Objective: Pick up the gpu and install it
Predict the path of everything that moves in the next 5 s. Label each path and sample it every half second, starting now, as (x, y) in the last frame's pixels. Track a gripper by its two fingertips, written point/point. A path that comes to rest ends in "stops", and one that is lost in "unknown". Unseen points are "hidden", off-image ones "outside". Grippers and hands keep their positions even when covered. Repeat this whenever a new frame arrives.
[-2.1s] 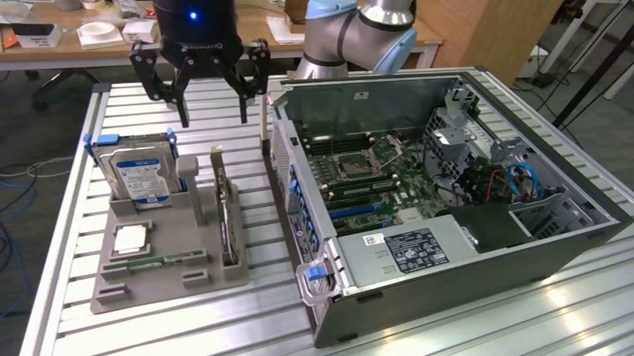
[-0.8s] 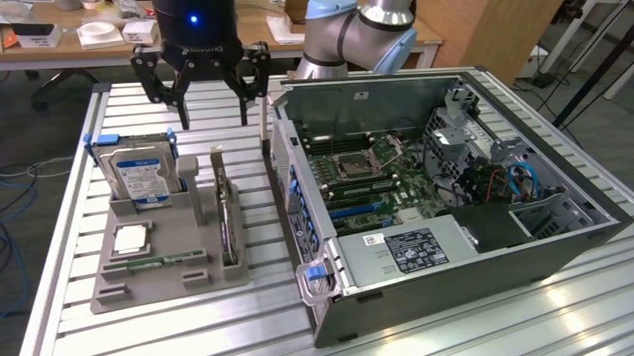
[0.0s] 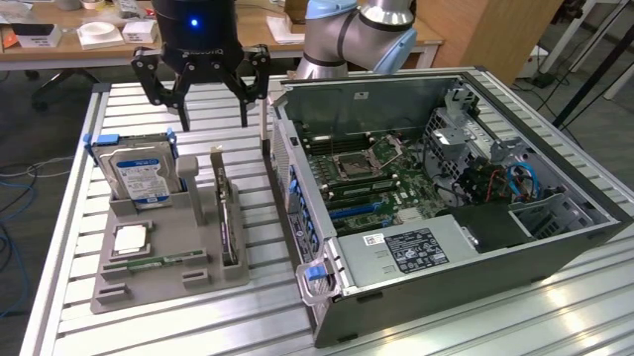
gripper: (242, 126)/(190, 129) (242, 127)/(191, 130) (242, 128)/(191, 132) (243, 130)/(191, 133) (243, 131)/(192, 135) (243, 133)/(192, 137) (243, 135)/(192, 138) (243, 136)/(193, 140) stops

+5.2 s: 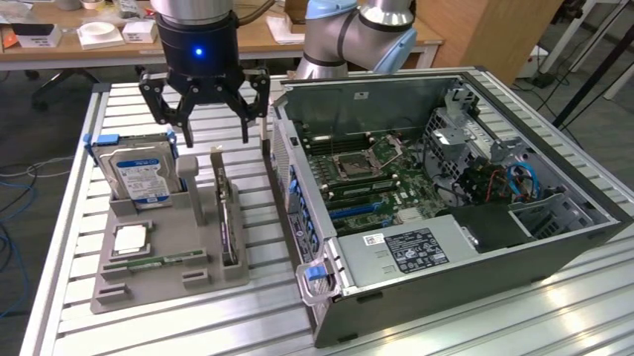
gripper: (243, 141)/(194, 145) (243, 143)/(194, 147) (244, 145)/(194, 148) (244, 146)/(195, 150) (244, 148)/(195, 152) (245, 150)/(195, 154) (245, 152)/(195, 156) stops

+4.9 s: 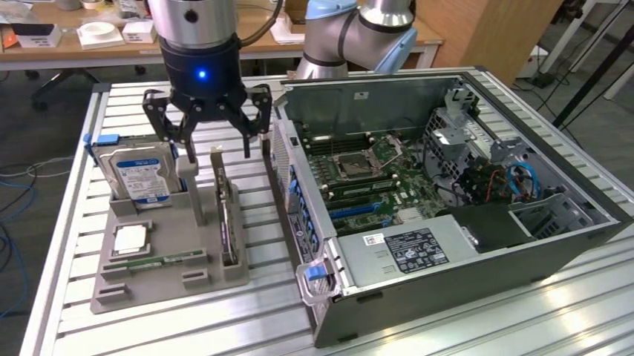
gripper: (245, 156)/(196, 160) (245, 157)/(197, 161) (245, 158)/(197, 162) (245, 160)/(197, 164) (246, 161)/(197, 165) (246, 163)/(198, 167) (246, 164)/(198, 169) (246, 165)/(198, 170) (246, 167)/(198, 172) (246, 169)/(199, 174) (247, 172)/(199, 177)

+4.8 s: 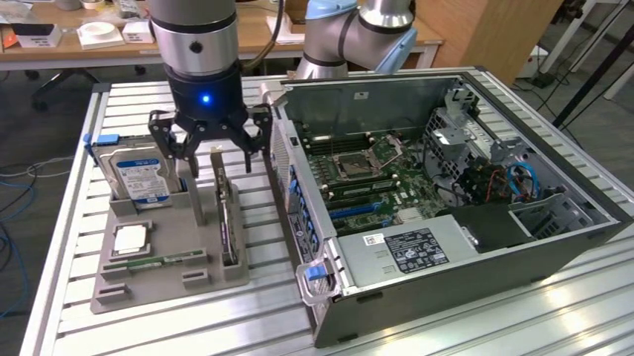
gripper: (246, 171)/(199, 175) (247, 175)/(200, 179) (248, 176)/(200, 180) (248, 178)/(200, 183) (249, 181)/(200, 186) (249, 184)/(201, 189) (249, 186)/(201, 192) stops

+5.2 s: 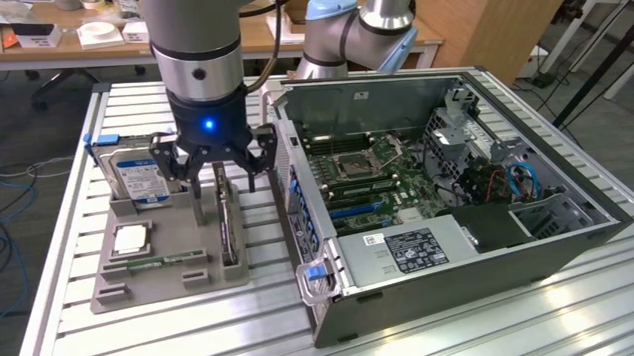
gripper: (250, 190)/(201, 195) (250, 191)/(202, 197) (250, 193)/(202, 198) (250, 195)/(203, 200) (250, 196)/(203, 202) (250, 198)/(203, 203) (251, 200)/(204, 205) (251, 201)/(204, 207) (251, 203)/(204, 208) stops

